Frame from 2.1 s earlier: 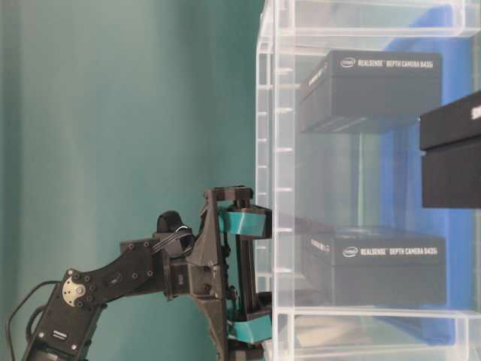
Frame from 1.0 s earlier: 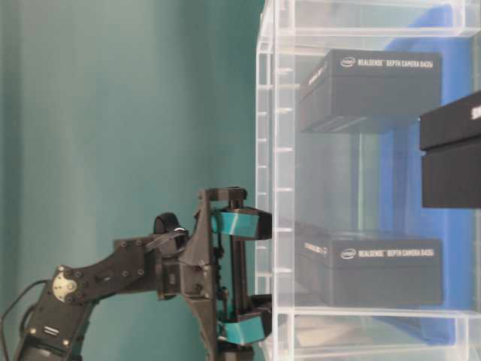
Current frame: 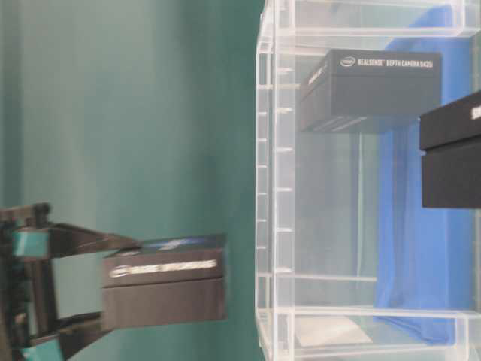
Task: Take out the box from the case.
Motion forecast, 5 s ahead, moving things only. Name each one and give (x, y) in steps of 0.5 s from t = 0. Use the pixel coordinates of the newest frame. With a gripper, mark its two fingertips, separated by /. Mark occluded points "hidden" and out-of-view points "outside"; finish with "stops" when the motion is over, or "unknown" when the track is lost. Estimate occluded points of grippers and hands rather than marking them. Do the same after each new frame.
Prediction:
black RealSense camera box: (165, 281) (156, 283) (147, 286) (141, 287) (141, 287) (141, 297) (140, 321) (143, 347) (153, 359) (180, 359) (333, 359)
robot's left gripper: (144, 302)/(136, 246) (119, 308)/(110, 252) (118, 309)/(110, 254) (119, 309)/(111, 254) (119, 309)/(111, 254) (120, 314)/(112, 253) (114, 352)/(105, 276) outside/(78, 323) outside/(90, 347) outside/(96, 346) outside

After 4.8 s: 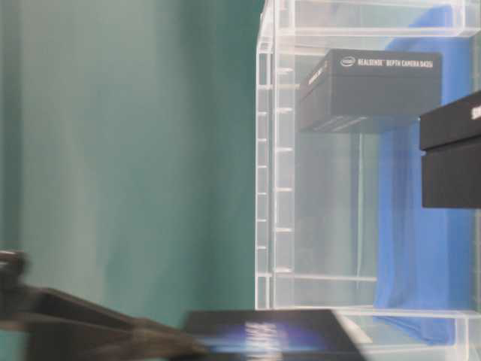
black RealSense camera box: (267, 359) (442, 359) (479, 359) stops
robot's left gripper: outside/(183, 353) outside outside outside outside outside outside/(431, 322) outside/(93, 334) outside outside outside

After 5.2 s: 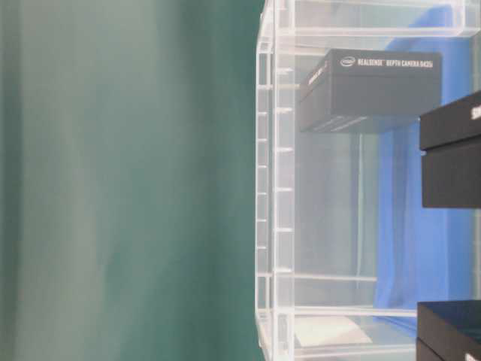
robot's right gripper: outside outside outside outside (225, 37)/outside (233, 119)/(249, 41) (239, 139)/(254, 60) (241, 139)/(256, 60) (242, 139)/(256, 61) (266, 140)/(276, 61) (283, 139)/(294, 60)

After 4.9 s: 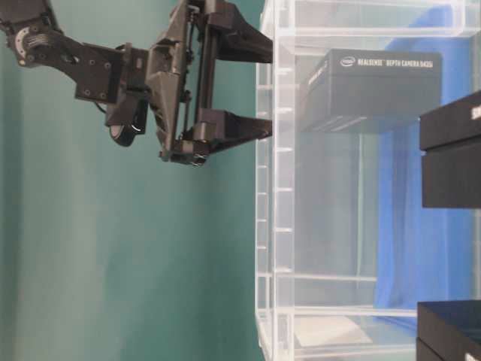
black RealSense camera box: (370, 92) (370, 92) (370, 92) (370, 92) (369, 90) (369, 89) (358, 91) (315, 88) (255, 82) (202, 75) (182, 72)
robot's right gripper: (281, 137)/(291, 58) (300, 142)/(309, 63) (313, 141)/(320, 63) (322, 140)/(331, 62) (323, 132)/(330, 75) (324, 133)/(330, 76) (319, 131)/(324, 74) (261, 124)/(266, 66) (209, 115)/(215, 57) (152, 117)/(159, 59) (138, 110)/(143, 52)

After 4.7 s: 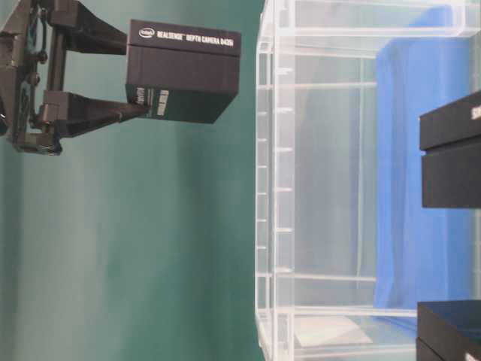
black RealSense camera box: (182, 72) (181, 71) (181, 71) (182, 71) (171, 57) (159, 43) (172, 30) (200, 16) (229, 3) (345, 0) (423, 0)
robot's right gripper: (140, 112)/(146, 54) (138, 110)/(144, 52) (138, 111)/(144, 52) (137, 111)/(142, 53) (126, 112)/(132, 46) (103, 97)/(112, 15) (70, 47)/outside outside outside outside outside

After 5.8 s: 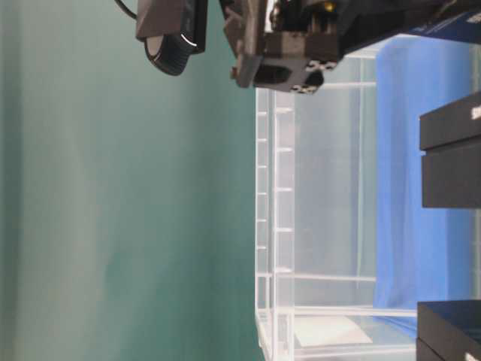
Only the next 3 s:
robot's right gripper: (476, 2)/outside (452, 24)/outside (431, 23)/outside (211, 30)/outside (194, 24)/outside outside outside

